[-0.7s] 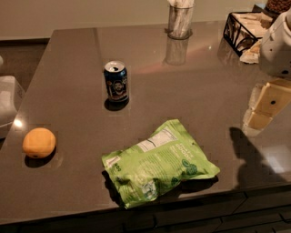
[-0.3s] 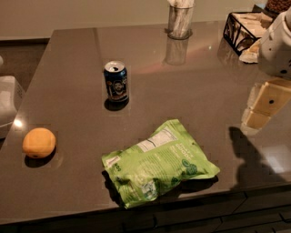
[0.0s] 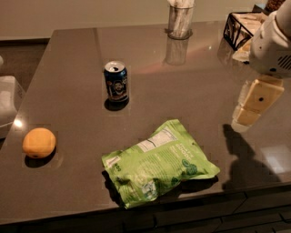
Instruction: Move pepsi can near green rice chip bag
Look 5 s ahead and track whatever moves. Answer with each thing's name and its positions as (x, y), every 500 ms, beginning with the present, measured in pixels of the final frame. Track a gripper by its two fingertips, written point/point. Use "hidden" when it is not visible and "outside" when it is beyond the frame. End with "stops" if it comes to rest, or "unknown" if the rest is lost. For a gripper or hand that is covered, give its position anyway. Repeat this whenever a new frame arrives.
blue pepsi can: (116, 82) (116, 82) (116, 82) (116, 82) (116, 82) (116, 82) (116, 82) (115, 82) (118, 84) (123, 89) (132, 99)
robot gripper: (237, 128)/(235, 57) (211, 123)/(214, 57) (183, 116)/(190, 56) (154, 109)/(164, 54) (132, 104)/(144, 52) (117, 100)/(130, 51) (112, 94)/(124, 56) (111, 87)/(119, 64) (114, 86)/(119, 68) (121, 91)/(124, 72) (131, 103)/(133, 81)

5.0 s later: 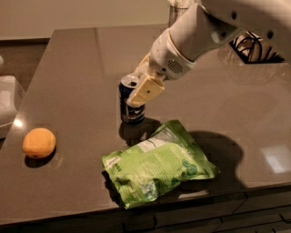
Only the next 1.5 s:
blue pepsi can: (132, 99) (136, 108) (138, 116) (139, 117)
robot gripper: (131, 103)/(133, 81) (136, 114)/(137, 89) (138, 123)/(138, 96) (139, 127)/(139, 97)

